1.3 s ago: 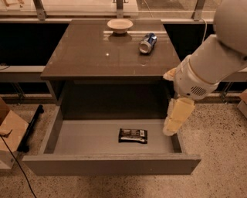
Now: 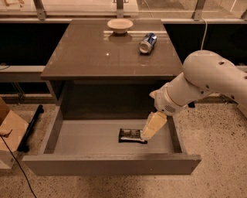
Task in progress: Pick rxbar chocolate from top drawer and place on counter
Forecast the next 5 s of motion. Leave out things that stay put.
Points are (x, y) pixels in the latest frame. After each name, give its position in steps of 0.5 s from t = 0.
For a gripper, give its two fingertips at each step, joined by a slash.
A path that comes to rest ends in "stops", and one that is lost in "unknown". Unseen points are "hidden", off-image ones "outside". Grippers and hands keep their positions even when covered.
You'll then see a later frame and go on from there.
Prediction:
robot gripper with yellow fingers: (144, 138)/(151, 94) (142, 139)/(149, 97) (137, 143)/(146, 104) (132, 147)/(141, 112) (130, 150)/(138, 117) (128, 152)/(138, 121) (127, 149)/(138, 122) (127, 146)/(138, 123) (129, 143)/(136, 125) (130, 139)/(135, 126) (130, 138)/(134, 127)

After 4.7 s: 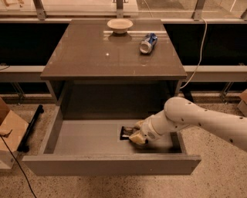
black chocolate rxbar: (134, 135) (134, 135) (134, 136) (134, 136) (134, 136) (132, 138) stops
robot gripper with yellow fingers: (130, 138)/(135, 127) (130, 138)/(134, 127) (129, 138)/(134, 127) (129, 138)/(134, 128) (129, 138)/(134, 128) (127, 140)/(132, 130) (127, 144)/(133, 127) (127, 150)/(136, 122) (126, 152)/(137, 122) (126, 145)/(133, 126) (126, 142)/(131, 128)

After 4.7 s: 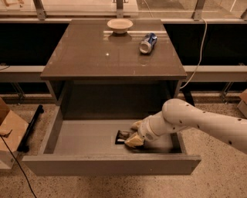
black chocolate rxbar: (130, 138) (131, 137) (132, 137) (129, 132) (127, 128) (125, 118) (124, 99) (121, 74) (123, 64) (126, 60) (130, 56)
robot gripper with yellow fingers: (125, 143)/(131, 128) (126, 141)/(131, 128) (127, 140)/(131, 128) (124, 135)/(129, 124) (122, 131)/(126, 119) (120, 122)/(124, 109) (119, 102)/(122, 90) (116, 77)/(120, 65) (118, 66)/(122, 55) (121, 62)/(126, 51) (125, 58)/(130, 48)

